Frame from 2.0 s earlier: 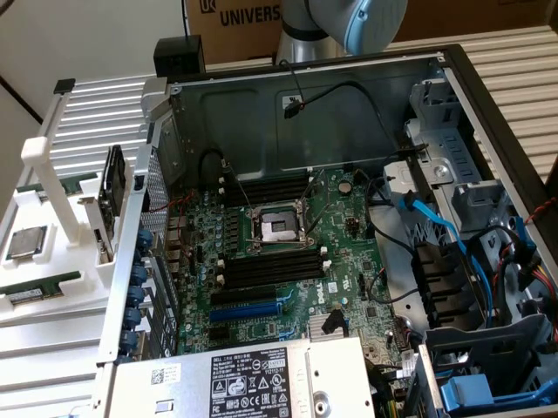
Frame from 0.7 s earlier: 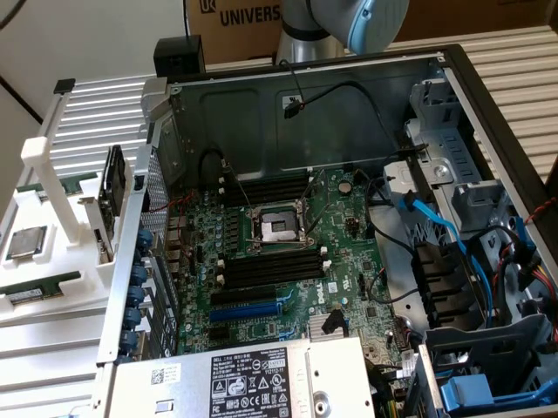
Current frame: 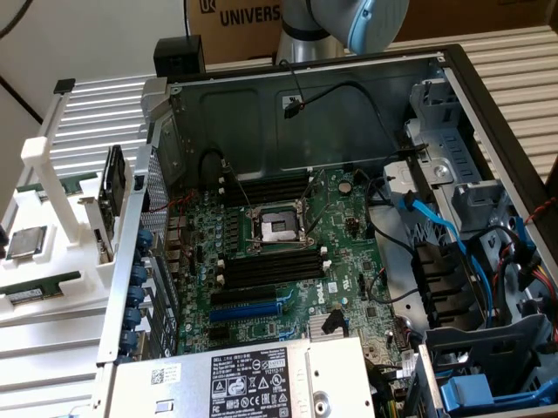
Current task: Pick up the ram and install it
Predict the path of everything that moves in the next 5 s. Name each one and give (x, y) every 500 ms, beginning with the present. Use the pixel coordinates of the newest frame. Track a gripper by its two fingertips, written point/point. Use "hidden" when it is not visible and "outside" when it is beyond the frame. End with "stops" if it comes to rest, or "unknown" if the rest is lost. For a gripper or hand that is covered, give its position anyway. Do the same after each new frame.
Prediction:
black robot gripper: (0, 259)/(2, 246) (5, 264)/(8, 250) (10, 269)/(14, 255) (16, 274)/(20, 261) (23, 279)/(28, 266) (27, 281)/(32, 268) (29, 281)/(33, 268) (29, 282)/(34, 269) (31, 283)/(35, 270) (35, 286)/(38, 272) (38, 288)/(42, 275)

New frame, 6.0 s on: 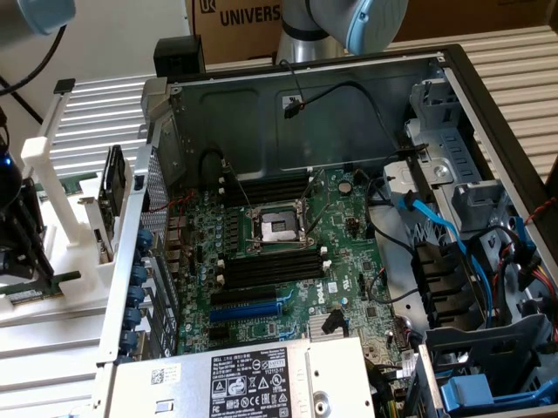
black robot gripper: (45, 293)/(48, 280) (46, 294)/(48, 280) (47, 295)/(49, 282) (46, 291)/(48, 283) (46, 289)/(47, 284) (45, 288)/(46, 284) (44, 286)/(45, 282) (42, 283)/(43, 280) (41, 281)/(42, 278) (38, 279)/(39, 275) (36, 275)/(37, 272)

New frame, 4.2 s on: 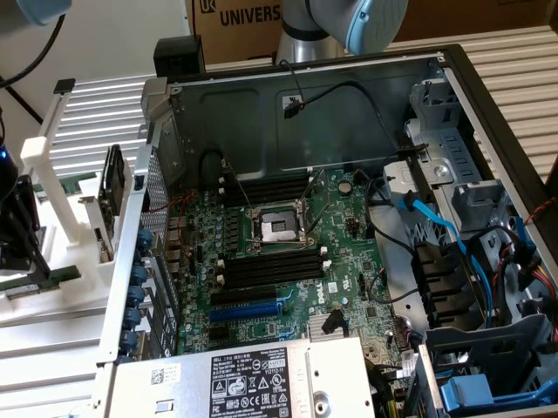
green RAM stick: (37, 282) (35, 280) (33, 277) (27, 270) (21, 262) (15, 254) (7, 239) (1, 223) (0, 204) (0, 187) (0, 175)
black robot gripper: (40, 280)/(41, 277) (37, 277)/(38, 274) (35, 274)/(35, 271) (29, 267)/(30, 263) (23, 259)/(24, 255) (16, 251)/(17, 247) (7, 235)/(8, 232) (1, 218)/(1, 215) outside outside outside

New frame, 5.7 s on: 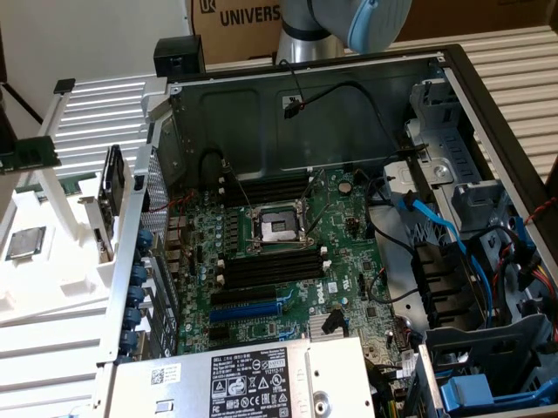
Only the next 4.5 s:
green RAM stick: (0, 158) (1, 159) (8, 154) (20, 146) (43, 142) (65, 138) (88, 133) (111, 129) (141, 124) (171, 119)
black robot gripper: (4, 152)/(6, 148) (6, 153)/(8, 149) (14, 149)/(16, 145) (28, 141)/(30, 137) (52, 136)/(53, 132) (75, 131)/(77, 127) (99, 126)/(101, 122) (123, 121)/(125, 117) (154, 117)/(155, 113) (185, 113)/(186, 109)

